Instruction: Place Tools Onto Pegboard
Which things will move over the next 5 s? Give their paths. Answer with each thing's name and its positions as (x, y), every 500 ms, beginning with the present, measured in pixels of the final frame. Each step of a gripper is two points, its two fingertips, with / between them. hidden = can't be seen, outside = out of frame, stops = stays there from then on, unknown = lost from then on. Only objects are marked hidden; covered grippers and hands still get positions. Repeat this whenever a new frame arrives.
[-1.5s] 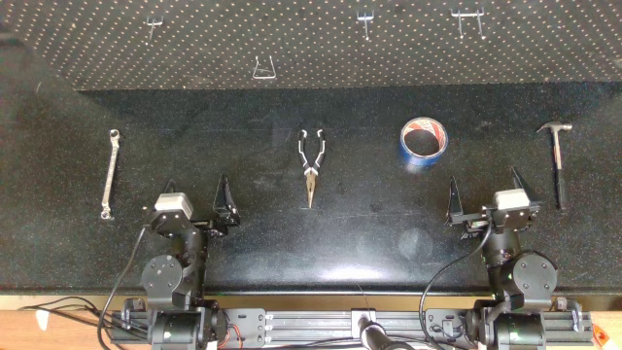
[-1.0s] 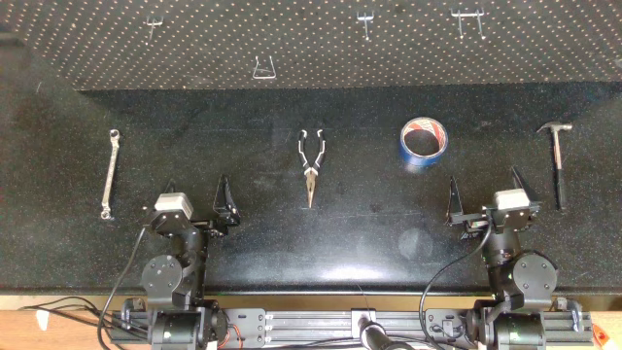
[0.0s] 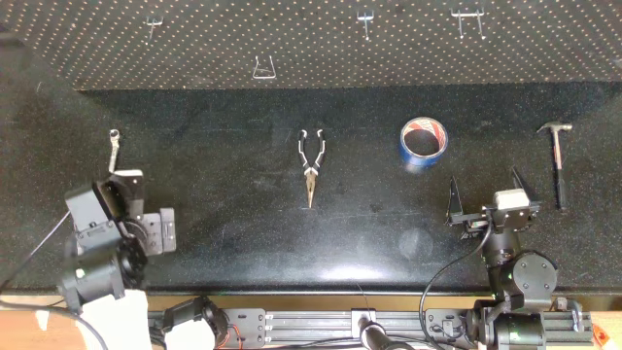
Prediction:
silver wrench: (111, 174) (111, 174) (111, 174) (111, 174) (111, 174) (113, 175) (94, 154) (74, 117) (107, 108) (139, 99) (159, 93)
left gripper: (102, 202)/(158, 201) (96, 194)/(143, 191) (89, 185)/(128, 181) (91, 184)/(123, 179) (100, 186)/(125, 183) (110, 188)/(120, 185) (93, 167)/(100, 165) (76, 134)/(84, 131) (109, 128)/(117, 126) (142, 123)/(149, 121) (162, 119)/(169, 117)

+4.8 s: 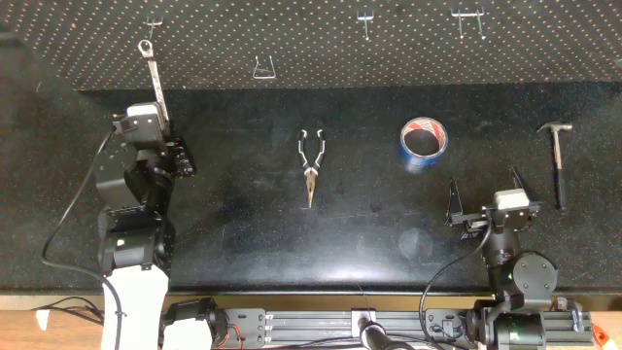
silver wrench: (158, 93) (159, 92) (159, 90) (161, 84) (168, 64) (172, 52) stops
left gripper: (162, 120)/(169, 118) (162, 117)/(169, 115) (162, 115)/(170, 113) (162, 113)/(172, 111) (160, 116)/(183, 114) (162, 130)/(198, 126) (161, 167)/(208, 155) (178, 184)/(227, 170) (243, 162)/(293, 158) (277, 153)/(325, 153) (287, 152)/(332, 152)

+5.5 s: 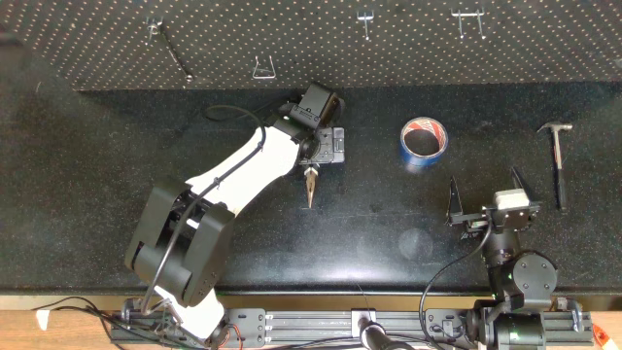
needle-nose pliers: (311, 165) (311, 165) (311, 165) (311, 165) (311, 165) (303, 170) (268, 174) (219, 135) (210, 114) (209, 100) (226, 86)
left gripper: (291, 151)/(334, 151) (292, 152)/(332, 152) (295, 152)/(328, 152) (298, 152)/(323, 152) (299, 152)/(321, 152) (292, 155)/(314, 155) (254, 154)/(278, 154) (206, 117)/(235, 113) (196, 97)/(228, 92) (195, 83)/(230, 78) (213, 70)/(247, 64)

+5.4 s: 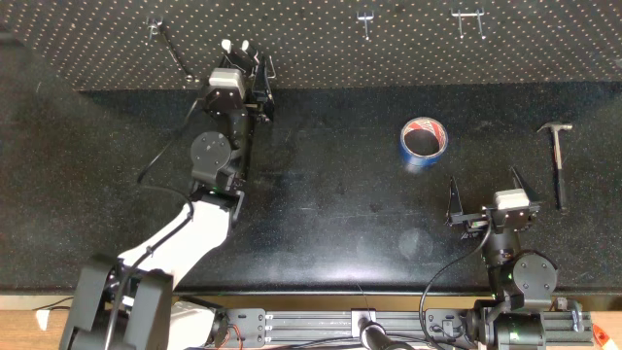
needle-nose pliers: (243, 74) (241, 62) (239, 55) (237, 47) (240, 48) (243, 51) (255, 57) (268, 62) stops
left gripper: (231, 58)/(263, 53) (229, 49)/(261, 43) (227, 40)/(259, 34) (224, 32)/(257, 26) (227, 33)/(259, 27) (230, 36)/(261, 31) (220, 34)/(267, 31) (192, 93)/(248, 89) (175, 159)/(229, 156) (174, 178)/(227, 175) (174, 178)/(227, 175)
right gripper: (453, 176)/(512, 166) (453, 176)/(512, 166) (453, 176)/(512, 166) (453, 176)/(512, 166) (453, 176)/(512, 166) (453, 176)/(512, 166) (453, 176)/(512, 166) (453, 176)/(512, 166) (453, 176)/(512, 166) (441, 168)/(497, 160) (422, 156)/(471, 150)

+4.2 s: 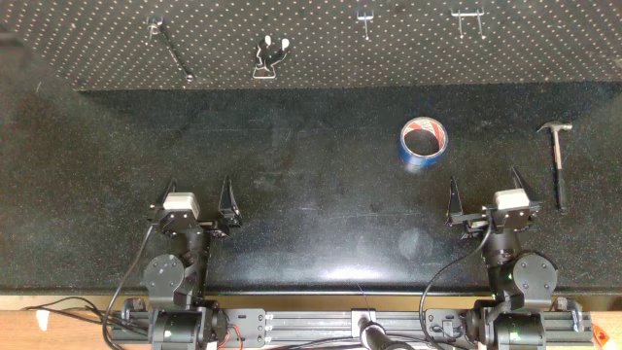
blue tape roll: (423, 142) (423, 142) (423, 142) (423, 142) (422, 141) (422, 140) (411, 94) (390, 53) (374, 39) (367, 37) (365, 37)
right gripper: (453, 176)/(512, 166) (433, 163)/(487, 156) (414, 151)/(461, 146) (395, 138)/(435, 135) (396, 140)/(422, 138) (397, 142)/(408, 140) (385, 94)/(393, 94) (364, 53)/(372, 53) (349, 39)/(356, 39) (342, 37)/(350, 37) (383, 65)/(401, 65)

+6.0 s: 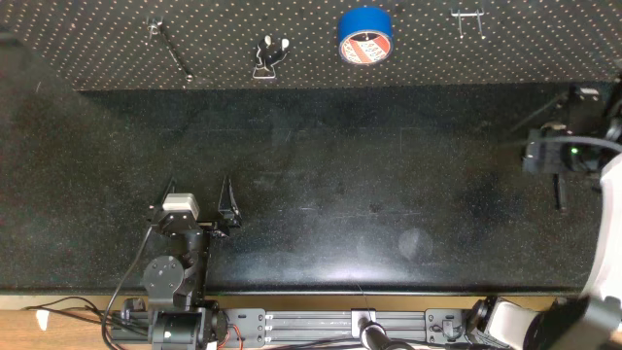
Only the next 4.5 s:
claw hammer: (558, 163) (558, 163) (558, 163) (558, 163) (555, 163) (560, 128) (527, 94) (483, 64) (465, 48) (465, 42)
right gripper: (525, 158)/(573, 160) (530, 164)/(571, 166) (535, 170)/(569, 172) (541, 175)/(565, 175) (550, 175)/(560, 174) (555, 145)/(563, 146) (521, 117)/(529, 118) (478, 91)/(487, 92) (454, 101)/(477, 104) (444, 134)/(489, 140)

